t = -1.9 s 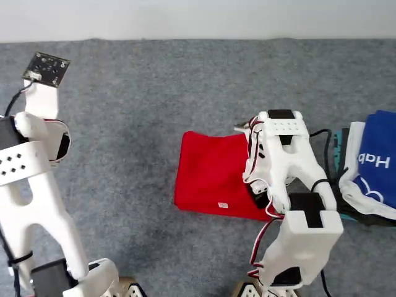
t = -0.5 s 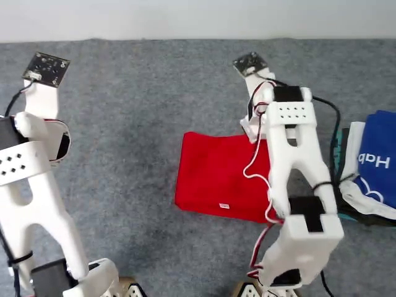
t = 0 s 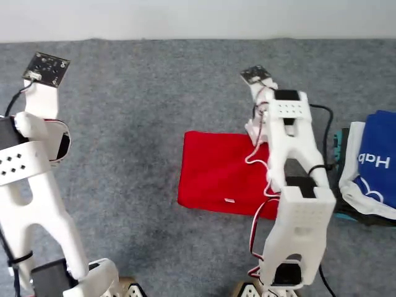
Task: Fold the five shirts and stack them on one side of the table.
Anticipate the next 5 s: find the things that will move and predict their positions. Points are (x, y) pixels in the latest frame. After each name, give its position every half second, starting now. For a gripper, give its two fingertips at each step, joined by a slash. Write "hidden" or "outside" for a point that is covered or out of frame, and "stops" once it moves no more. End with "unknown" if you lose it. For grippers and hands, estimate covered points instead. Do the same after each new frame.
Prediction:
red folded shirt: (231, 173) (231, 173) (231, 173) (232, 174) (239, 167) (248, 155) (243, 153) (240, 151) stops
left gripper: (51, 142)/(58, 144) (51, 142)/(58, 144) (51, 142)/(58, 144) (51, 142)/(58, 144) (50, 143)/(57, 144) (49, 143)/(56, 144) (49, 143)/(56, 144) (47, 143)/(55, 145) (43, 145)/(50, 146) (38, 146)/(46, 147) (38, 146)/(46, 147)
right gripper: (272, 155)/(291, 147) (265, 166)/(290, 157) (262, 184)/(290, 178) (262, 189)/(275, 186) (271, 169)/(279, 166) (280, 138)/(287, 134) (272, 127)/(284, 127) (264, 124)/(279, 127) (255, 133)/(273, 138) (246, 142)/(267, 150) (243, 152)/(266, 165)

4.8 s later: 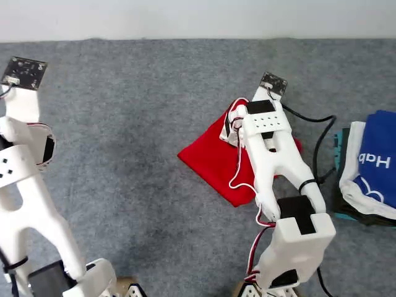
red folded shirt: (240, 151) (240, 151) (241, 150) (251, 151) (274, 154) (345, 126) (381, 135) (383, 141) (386, 148) (389, 153) (391, 153)
right gripper: (244, 148)/(266, 158) (242, 158)/(265, 176) (245, 162)/(262, 177) (261, 160)/(268, 165) (285, 157)/(292, 158) (353, 139)/(360, 141) (385, 152)/(392, 155) outside outside outside outside

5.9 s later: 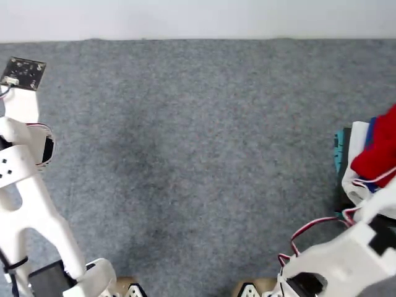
left gripper: (38, 146)/(45, 147) (32, 148)/(40, 149) (37, 173)/(44, 174) (62, 189)/(70, 189) (83, 200)/(90, 200) (99, 207)/(105, 208) (102, 215)/(108, 215) stops
right gripper: outside outside (379, 164)/(394, 172) (349, 165)/(363, 171) (312, 187)/(322, 189) (280, 207)/(287, 208) (270, 219)/(278, 218) (269, 222)/(276, 221) stops

